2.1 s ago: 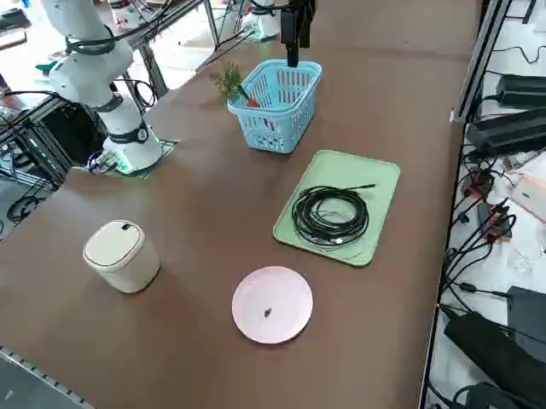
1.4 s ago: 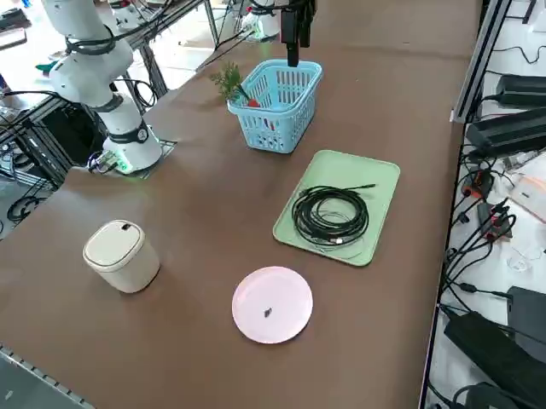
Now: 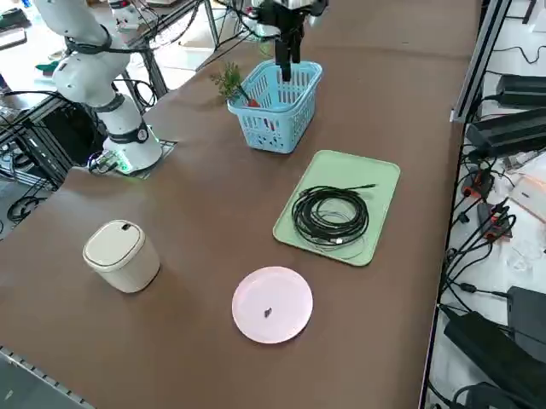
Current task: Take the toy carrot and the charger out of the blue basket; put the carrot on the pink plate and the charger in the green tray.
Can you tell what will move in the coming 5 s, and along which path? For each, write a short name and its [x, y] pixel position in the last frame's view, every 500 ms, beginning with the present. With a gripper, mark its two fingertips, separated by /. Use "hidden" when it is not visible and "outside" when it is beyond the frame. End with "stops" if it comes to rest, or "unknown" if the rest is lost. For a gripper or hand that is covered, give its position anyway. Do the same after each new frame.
gripper: [287, 81]/[297, 63] [278, 94]/[288, 78] [271, 104]/[281, 88] [266, 111]/[275, 96] [264, 123]/[273, 108] [262, 123]/[271, 107] [261, 127]/[271, 111] [262, 128]/[270, 115] [262, 128]/[270, 114] [262, 126]/[269, 114] [263, 125]/[267, 118]

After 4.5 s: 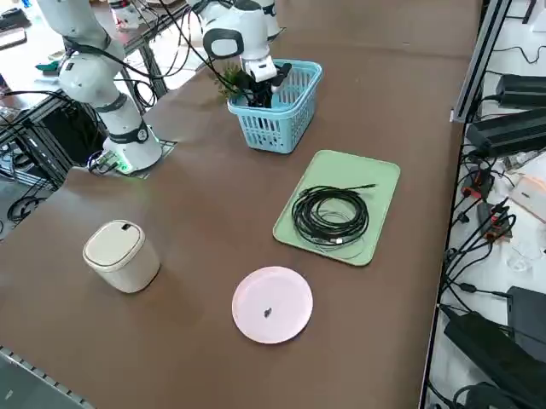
toy carrot with green leaves: [246, 97] [246, 97] [247, 96] [248, 88] [251, 70] [254, 53] [256, 46] [256, 49] [248, 106] [240, 162] [232, 218]
gripper: [262, 126]/[269, 114] [263, 125]/[267, 118] [265, 123]/[268, 118] [267, 111]/[271, 106] [265, 97]/[268, 92] [266, 74]/[270, 70] [273, 65]/[277, 60] [274, 77]/[278, 71] [264, 116]/[268, 108] [257, 186]/[261, 176] [259, 245]/[262, 234]

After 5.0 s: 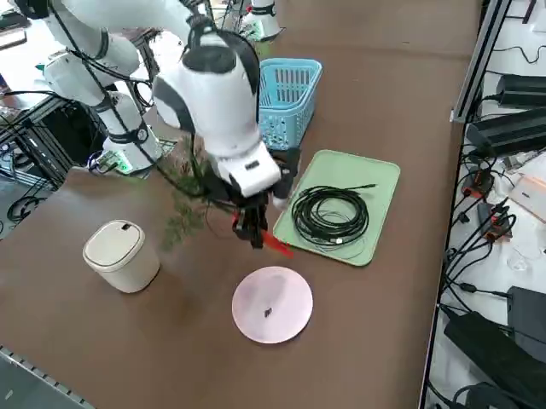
toy carrot with green leaves: [232, 218] [238, 258] [242, 279] [243, 281] [244, 282] [245, 285] [245, 289] stops
gripper: [259, 245]/[262, 234] [266, 284]/[268, 273] [270, 299]/[272, 288] [272, 301]/[274, 290] [272, 305]/[276, 290] [271, 310]/[276, 284] [271, 305]/[278, 270] [269, 253]/[277, 218] [270, 151]/[286, 127] [274, 92]/[293, 79] [287, 80]/[303, 69]

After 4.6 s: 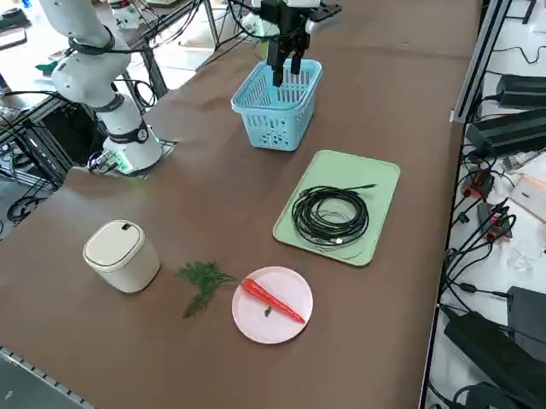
gripper: [277, 86]/[295, 74] [286, 81]/[302, 70] [284, 89]/[299, 78] [283, 96]/[297, 85] [286, 103]/[298, 92] [290, 112]/[300, 100] [291, 114]/[300, 101] [291, 115]/[300, 102] [293, 116]/[300, 105] [294, 118]/[299, 109] [295, 117]/[298, 111]

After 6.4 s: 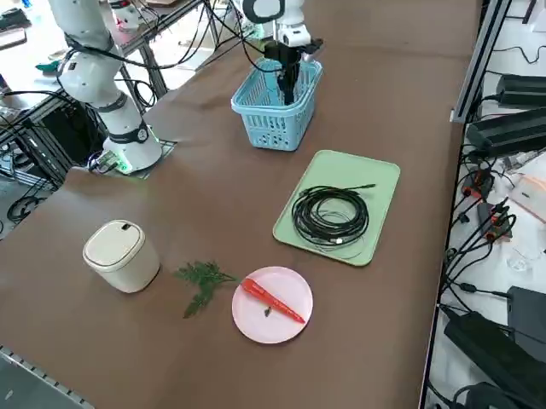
light blue charger with white cable: [282, 107] [277, 98] [272, 89] [275, 73] [289, 72] [311, 89] [332, 106] [341, 121] [345, 135] [348, 152] [349, 174]
gripper: [289, 102]/[290, 102] [280, 91]/[281, 91] [273, 76]/[274, 76] [277, 56]/[277, 55] [287, 41]/[287, 41] [309, 50]/[309, 50] [335, 85]/[335, 85] [350, 108]/[350, 108] [351, 123]/[351, 123] [347, 134]/[347, 134] [346, 137]/[346, 134]

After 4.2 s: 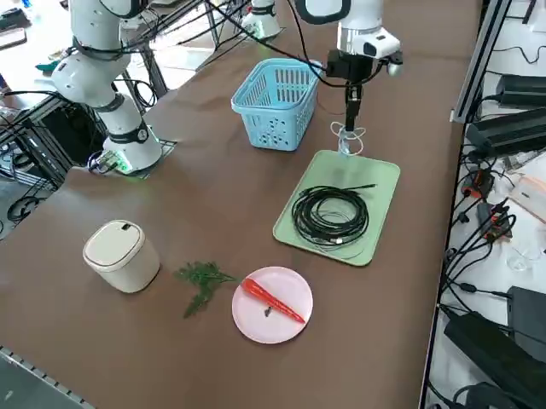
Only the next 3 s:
light blue charger with white cable: [347, 141] [349, 163] [350, 180] stops
gripper: [349, 128]/[349, 128] [346, 135]/[346, 134] [346, 139]/[345, 134] [347, 142]/[346, 126] [357, 118]/[357, 100] [320, 75]/[329, 57] [284, 70]/[300, 52]

